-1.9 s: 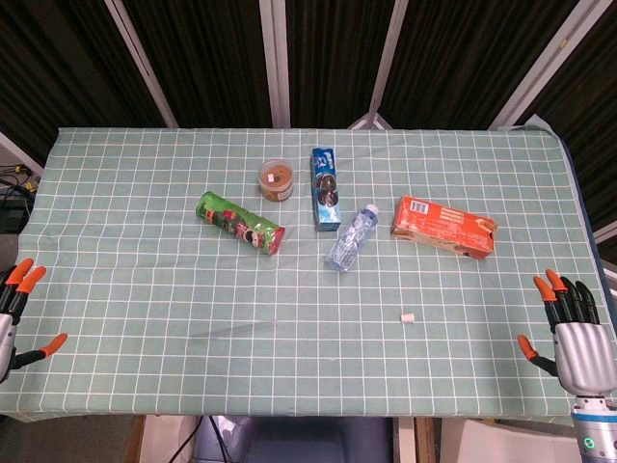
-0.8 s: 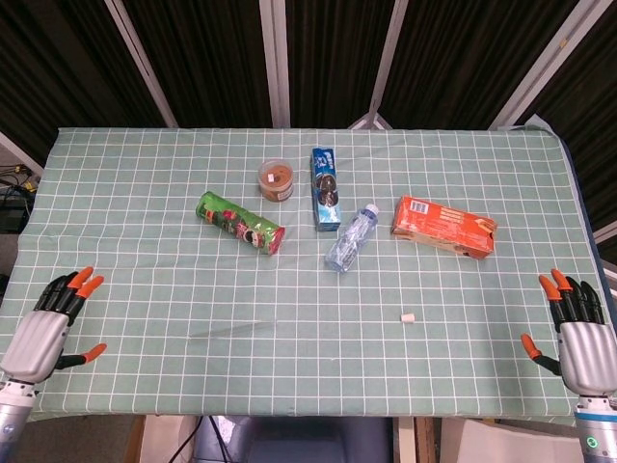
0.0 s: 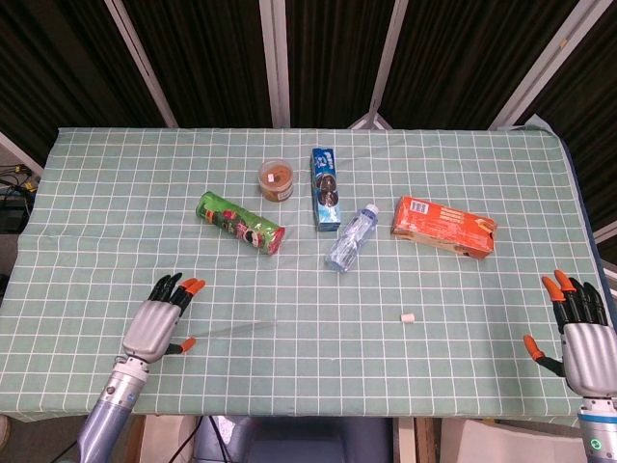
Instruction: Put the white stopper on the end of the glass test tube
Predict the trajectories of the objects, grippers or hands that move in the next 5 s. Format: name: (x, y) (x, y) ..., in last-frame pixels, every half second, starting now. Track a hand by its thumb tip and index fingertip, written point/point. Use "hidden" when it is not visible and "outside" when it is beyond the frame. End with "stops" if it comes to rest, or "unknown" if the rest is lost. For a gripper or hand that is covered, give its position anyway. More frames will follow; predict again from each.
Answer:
glass test tube: (232, 330) (232, 330) (231, 327) (226, 321) (225, 319) (225, 319) (225, 319) (225, 319) (225, 317) (229, 302) (233, 276)
left robot hand: (194, 340)/(203, 282) (212, 338)/(220, 285) (214, 336)/(222, 285) (204, 323)/(210, 275) (203, 314)/(207, 279) (212, 319)/(215, 291) (218, 325)/(221, 304) (219, 323)/(221, 307) (220, 318)/(222, 308) (224, 306)/(225, 295) (228, 282)/(230, 269)
right robot hand: (526, 337)/(544, 278) (526, 337)/(544, 278) (526, 337)/(543, 278) (525, 337)/(542, 278) (524, 337)/(542, 278) (524, 337)/(542, 278) (524, 337)/(542, 278) (524, 337)/(542, 278) (523, 337)/(542, 278) (518, 336)/(534, 279) (495, 329)/(500, 280)

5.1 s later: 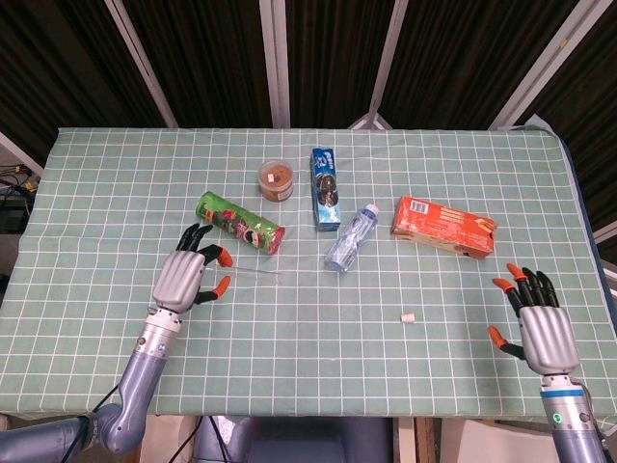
glass test tube: (234, 271) (229, 260) (224, 257) (223, 258) (222, 259) (220, 258) (219, 258) (218, 258) (217, 258) (230, 253) (257, 252)
white stopper: (408, 318) (408, 318) (408, 318) (408, 318) (408, 318) (408, 318) (408, 316) (408, 316) (408, 316) (415, 293) (412, 239)
left robot hand: (228, 277)/(230, 264) (223, 267)/(225, 254) (217, 262)/(219, 250) (217, 264)/(217, 253) (215, 265)/(216, 253) (213, 264)/(214, 253) (211, 264)/(212, 253) (210, 264)/(211, 253) (209, 264)/(210, 253) (224, 259)/(225, 248) (253, 258)/(254, 246)
right robot hand: (491, 328)/(494, 281) (435, 329)/(429, 299) (421, 327)/(415, 305) (417, 328)/(413, 309) (413, 326)/(410, 311) (410, 323)/(407, 312) (413, 321)/(412, 311) (413, 321)/(412, 311) (413, 321)/(412, 312) (417, 298)/(417, 287) (416, 245)/(416, 232)

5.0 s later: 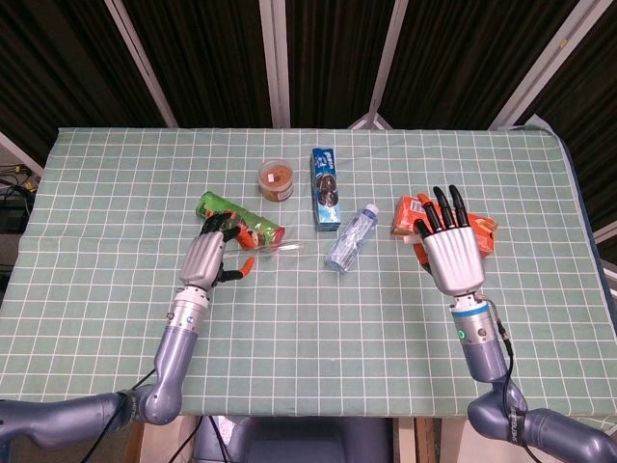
glass test tube: (257, 252) (282, 247) (295, 248) (303, 251) (306, 251) (307, 251) (308, 252) (308, 255) stops
white stopper: (412, 239) (378, 231) (357, 231) (355, 232) (356, 233) (355, 236) (354, 238) (355, 239) (354, 241) stops
left robot hand: (253, 258)/(254, 246) (279, 255)/(278, 243) (292, 257)/(290, 245) (298, 260)/(297, 248) (302, 260)/(301, 248) (303, 259)/(301, 248) (304, 260)/(303, 249) (305, 263)/(304, 252) stops
right robot hand: (416, 245)/(416, 232) (385, 238)/(381, 224) (364, 238)/(359, 225) (362, 239)/(358, 226) (363, 240)/(358, 227) (362, 243)/(357, 230) (362, 245)/(356, 231) (362, 246)/(357, 231) (362, 248)/(356, 233) stops

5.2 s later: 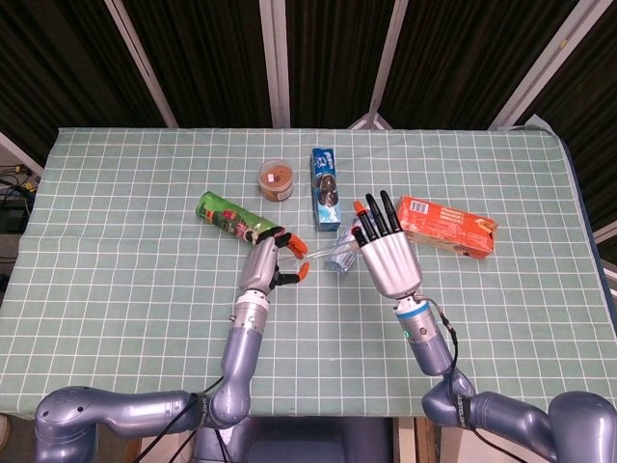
glass test tube: (310, 257) (315, 256) (313, 257) (311, 268) (303, 284) (290, 297) (281, 305) (273, 308) (269, 317) stops
white stopper: (355, 245) (357, 245) (362, 246) (360, 267) (352, 283) (339, 298) (330, 307) (321, 313) (315, 321) stops
left robot hand: (308, 263)/(307, 252) (312, 263)/(311, 252) (311, 264)/(310, 253) (306, 275)/(305, 263) (297, 290)/(298, 278) (288, 301)/(289, 290) (281, 308)/(282, 298) (271, 312)/(273, 301) (262, 316)/(264, 298) (236, 309)/(234, 260) (161, 324)/(153, 260)
right robot hand: (362, 252)/(355, 236) (364, 253)/(353, 232) (376, 252)/(356, 208) (396, 253)/(377, 207) (410, 246)/(397, 200) (415, 241)/(405, 195) (418, 242)/(409, 195) (419, 246)/(410, 198) (420, 253)/(411, 207) (453, 269)/(457, 218) (517, 319)/(532, 263)

